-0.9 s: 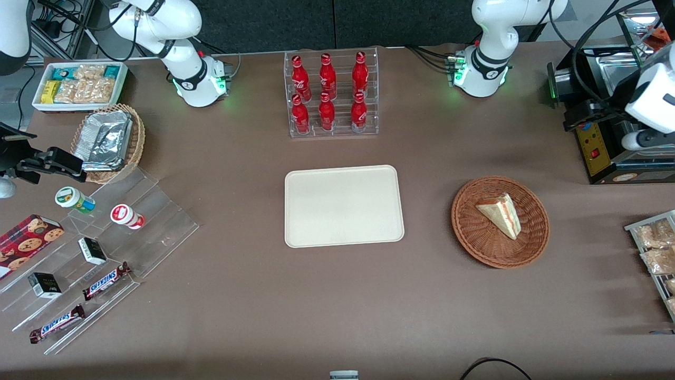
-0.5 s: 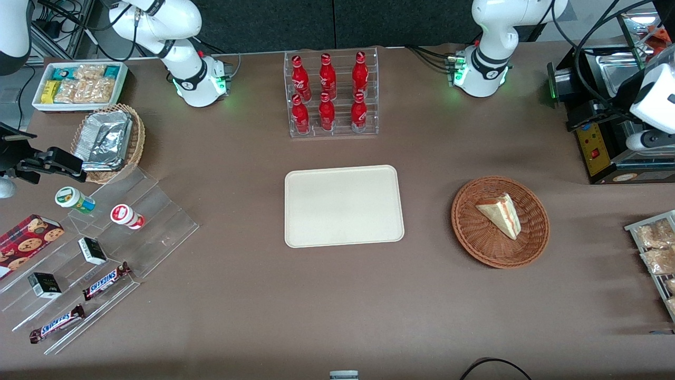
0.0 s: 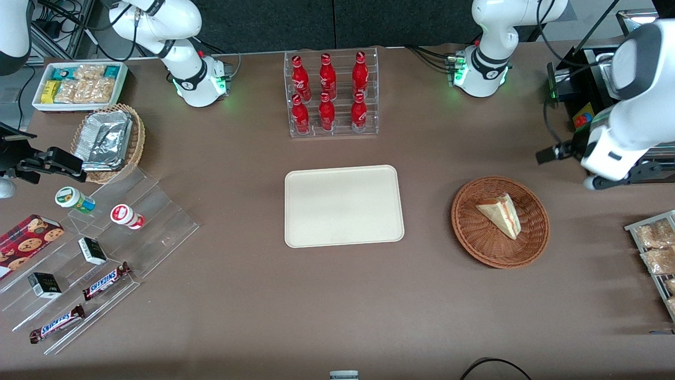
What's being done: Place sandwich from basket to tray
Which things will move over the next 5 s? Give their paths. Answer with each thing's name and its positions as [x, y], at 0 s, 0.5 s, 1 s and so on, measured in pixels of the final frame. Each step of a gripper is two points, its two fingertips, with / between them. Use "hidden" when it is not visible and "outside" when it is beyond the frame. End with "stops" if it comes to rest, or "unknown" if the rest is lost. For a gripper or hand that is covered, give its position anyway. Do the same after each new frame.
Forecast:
triangular sandwich: [502, 214] [502, 214] [502, 214] [502, 214] [502, 214] [498, 215] [481, 221] [420, 218] [359, 214] [355, 212] [351, 208]
gripper: [540, 159]/[576, 149] [523, 192]/[548, 172] [506, 205]/[526, 185] [497, 215]/[515, 196] [493, 214]/[506, 198] [487, 209]/[492, 202] [472, 209]/[477, 205] [404, 201]/[410, 199] [353, 198]/[358, 197] [351, 199]/[357, 198] [347, 194]/[352, 193]

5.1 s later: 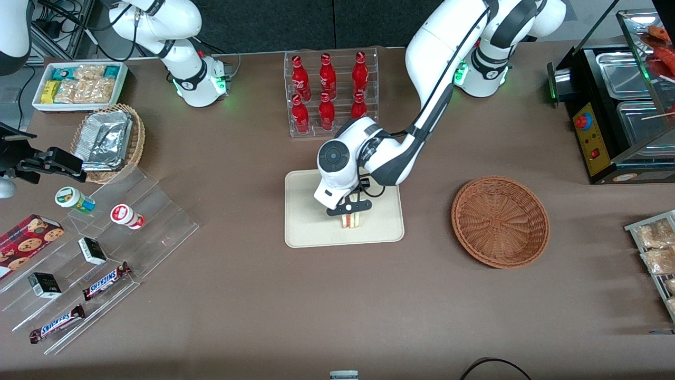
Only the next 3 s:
gripper: [347, 194]/[353, 193] [345, 195]/[355, 193] [335, 200]/[362, 194] [359, 211]/[389, 201] [429, 225]/[461, 215] [493, 212]/[528, 206] [547, 182]/[586, 184]

